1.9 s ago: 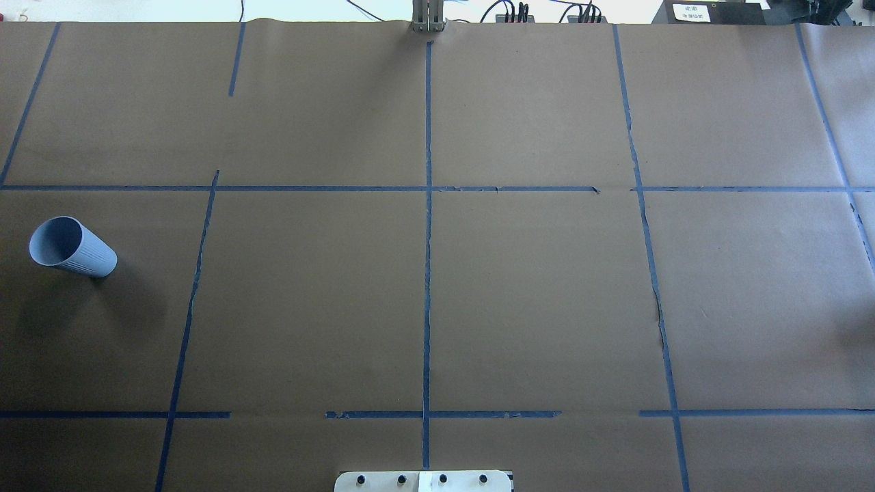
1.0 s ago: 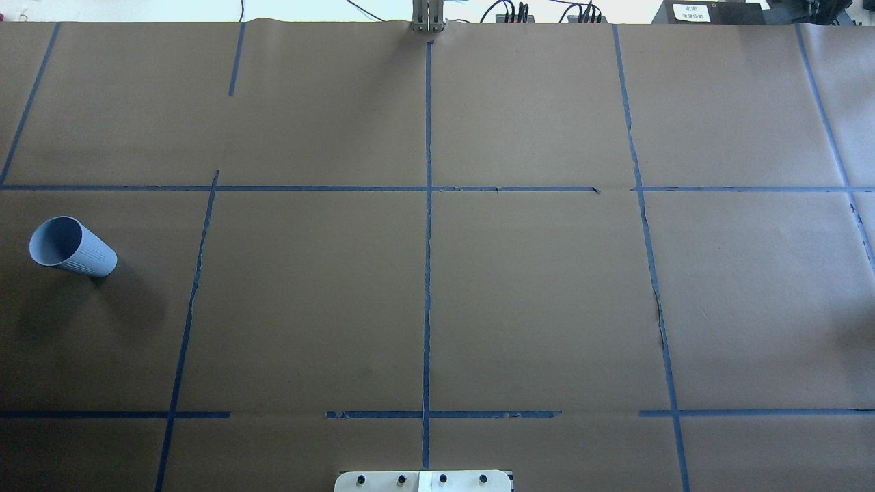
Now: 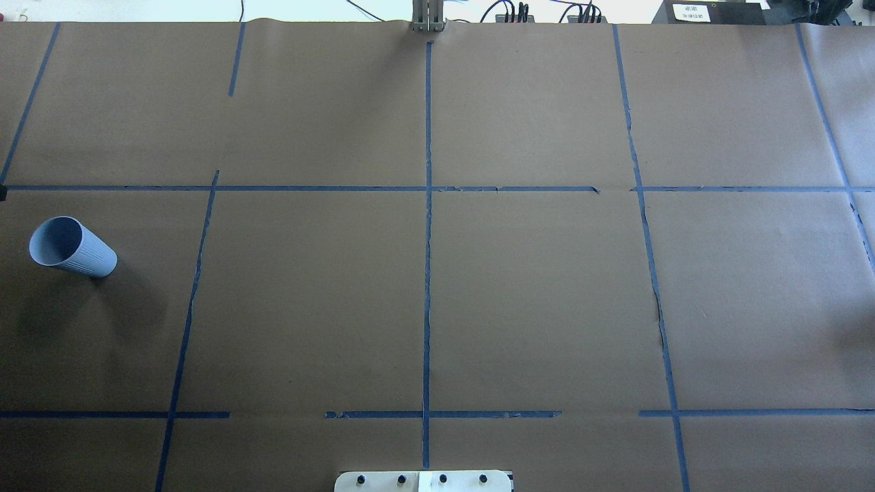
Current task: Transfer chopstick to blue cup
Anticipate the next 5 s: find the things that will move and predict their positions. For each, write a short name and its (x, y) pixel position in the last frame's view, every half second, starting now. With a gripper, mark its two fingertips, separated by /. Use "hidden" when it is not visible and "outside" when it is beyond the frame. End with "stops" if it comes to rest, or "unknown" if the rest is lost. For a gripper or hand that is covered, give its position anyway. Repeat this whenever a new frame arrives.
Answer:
blue ribbed cup: (74, 247) (74, 247) (74, 247) (74, 247) (88, 233) (213, 209) (349, 223) (418, 240) (428, 246) (422, 253) (421, 254)
robot's left gripper: outside/(9, 200) outside/(38, 223) (7, 244)/(56, 241) (37, 248)/(50, 248) (56, 236)/(58, 236) (162, 196)/(164, 196) (339, 230)/(342, 229) (399, 249)/(401, 249) (405, 257)/(407, 256) (387, 259)/(415, 249) (350, 240)/(408, 218)

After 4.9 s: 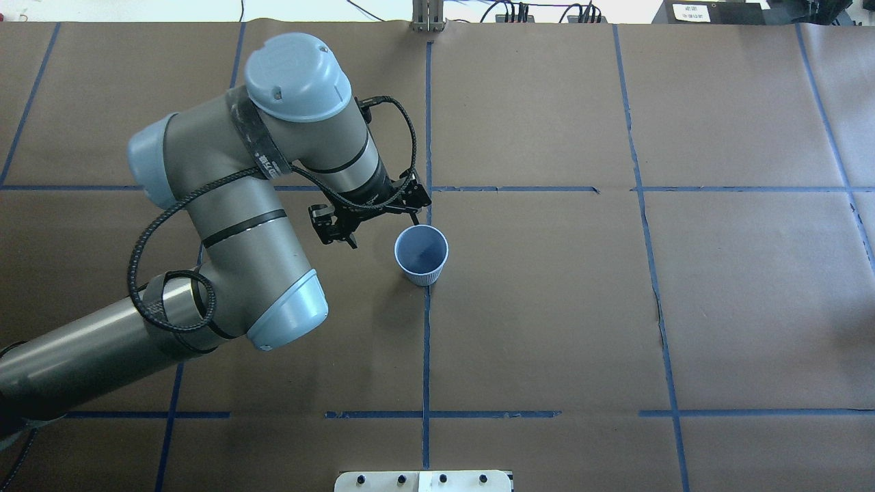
robot's left gripper: (358, 244)/(413, 223) (340, 231)/(400, 208) (330, 222)/(392, 198) (284, 219)/(351, 197) (275, 217)/(343, 196) stops

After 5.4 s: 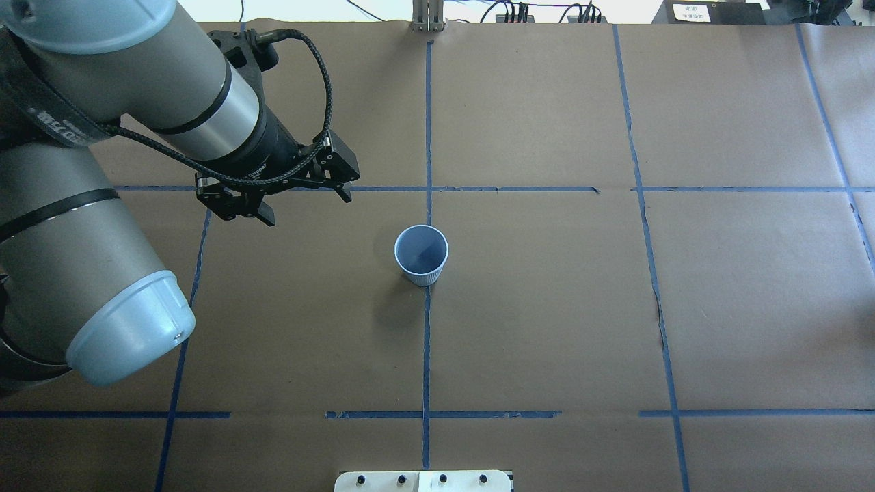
pink chopstick: hidden hidden hidden hidden (759, 85) (623, 145) (468, 218) hidden hidden (416, 273) (416, 273)
robot's left gripper: (276, 218)/(345, 196) (275, 216)/(345, 194) (210, 199)/(281, 181) (85, 166)/(159, 169) outside/(39, 158) outside outside stops
robot's right gripper: outside outside outside outside (773, 103)/(780, 105) (587, 172)/(593, 175) (448, 237)/(454, 239) (407, 285)/(412, 287) (403, 279)/(413, 282) (411, 232)/(463, 252) (544, 177)/(606, 191)

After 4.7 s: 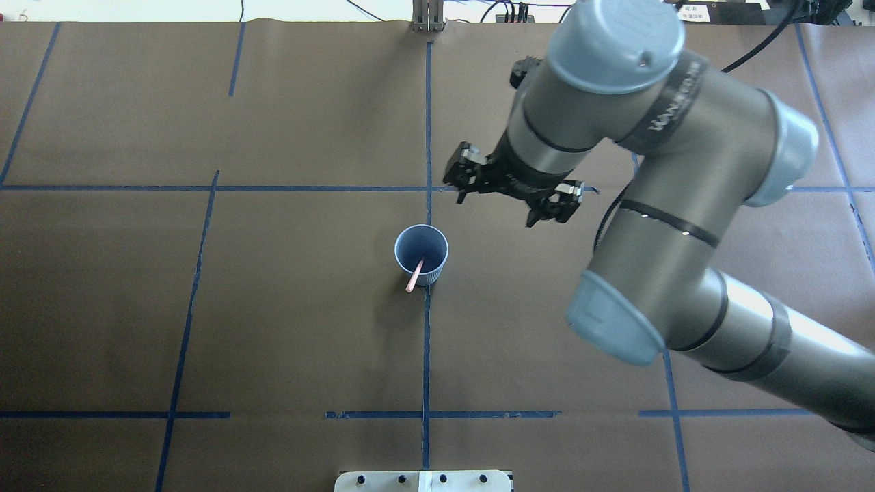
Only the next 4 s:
robot's right gripper: (461, 203)/(523, 224) (619, 167)/(680, 176) (810, 179)/(867, 179) outside outside outside stops

